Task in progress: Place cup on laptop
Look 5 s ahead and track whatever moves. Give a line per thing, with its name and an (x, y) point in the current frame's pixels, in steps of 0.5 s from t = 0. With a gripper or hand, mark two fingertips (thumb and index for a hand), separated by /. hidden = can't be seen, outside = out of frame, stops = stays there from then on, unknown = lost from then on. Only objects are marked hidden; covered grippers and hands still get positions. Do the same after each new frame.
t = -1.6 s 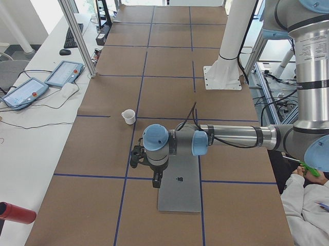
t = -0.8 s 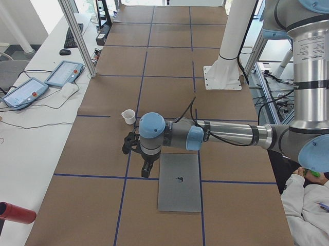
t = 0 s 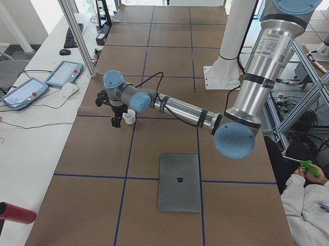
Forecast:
small white cup: (129, 117) (129, 117) (129, 117) (129, 117) (130, 120) (132, 127) (133, 134) (142, 145) (163, 163) (175, 173) (177, 177)
black robot gripper: (115, 127)/(118, 126) (112, 120)/(115, 120) (112, 116)/(115, 116) (117, 119)/(120, 118) (121, 123)/(123, 122) (122, 131)/(124, 129) (123, 138)/(125, 137) (131, 150)/(133, 149) (151, 170)/(152, 168) (162, 182)/(164, 179) (165, 185)/(166, 183)

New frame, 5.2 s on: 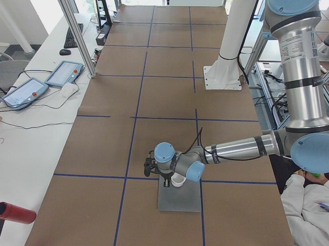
black robot gripper: (166, 187)/(168, 184) (168, 187)/(169, 184) (164, 186)/(165, 183) (157, 183)/(158, 180) (155, 186)/(157, 183) (157, 192)/(158, 189) (157, 194)/(158, 191) stops
human hand on the right: (309, 167)/(305, 173) (309, 167)/(305, 173) (309, 166)/(304, 171) (309, 166)/(303, 169) stops

